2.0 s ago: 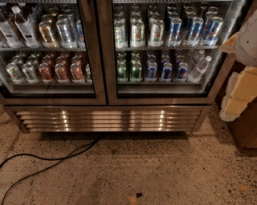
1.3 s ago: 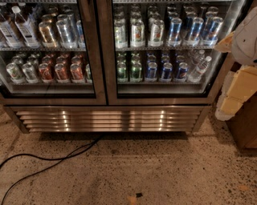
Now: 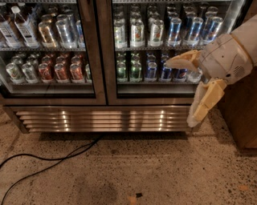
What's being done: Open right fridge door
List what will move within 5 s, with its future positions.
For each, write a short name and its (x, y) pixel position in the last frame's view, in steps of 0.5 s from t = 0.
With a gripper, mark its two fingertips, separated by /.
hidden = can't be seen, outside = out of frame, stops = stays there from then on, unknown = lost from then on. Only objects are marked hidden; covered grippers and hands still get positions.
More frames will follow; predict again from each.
steel-framed glass fridge door: (170, 48) (170, 48) (170, 48) (170, 48) (170, 48) (170, 48) (170, 48) (170, 48) (167, 50) (175, 56) (187, 63)
robot gripper: (167, 64)/(191, 125) (147, 57)/(181, 122) (141, 42)/(182, 113) (136, 35)/(179, 108) (132, 43)/(170, 109) (131, 48)/(163, 109) (135, 48)/(161, 110) (140, 47)/(156, 110) stops

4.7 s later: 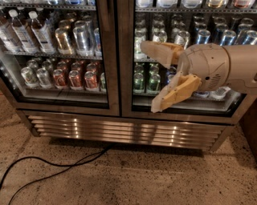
steel-framed glass fridge door: (186, 59) (187, 65) (188, 70) (187, 74) (187, 74) (187, 74) (187, 74) (187, 74) (187, 74) (187, 74) (199, 81)
robot gripper: (142, 47)/(154, 109) (142, 47)/(154, 109) (142, 47)/(154, 109) (141, 46)/(152, 106) (141, 44)/(148, 97) (138, 39)/(145, 92) (135, 34)/(143, 87) (132, 29)/(137, 79) (132, 25)/(129, 68) (133, 23)/(125, 63) (140, 21)/(128, 61)

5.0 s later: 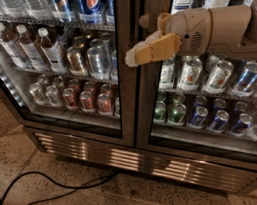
steel-framed glass fridge door: (199, 81) (199, 81) (199, 81) (199, 81) (198, 78) (195, 75) (194, 71) (175, 68) (121, 66) (87, 69) (87, 69)
robot gripper: (140, 21)/(128, 61) (140, 21)/(124, 57) (140, 21)/(122, 47) (140, 21)/(124, 36) (138, 21)/(124, 35) (137, 20)/(123, 35) (138, 20)/(123, 35) (135, 22)/(123, 34) (120, 32)/(119, 35) (121, 32)/(120, 35) (121, 45)/(120, 48)

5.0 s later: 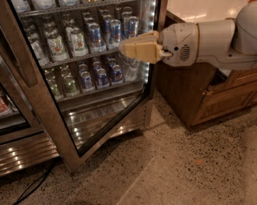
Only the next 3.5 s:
steel-framed glass fridge door: (87, 69) (87, 69) (88, 70) (89, 70) (90, 71) (91, 72) (92, 72) (116, 73)
robot gripper: (121, 45)/(120, 48) (118, 61)/(117, 64) (115, 69)/(114, 72) (112, 75)/(111, 77) (109, 77)/(109, 80) (109, 83)/(108, 87) (108, 117)/(108, 121) (108, 112)/(108, 115)

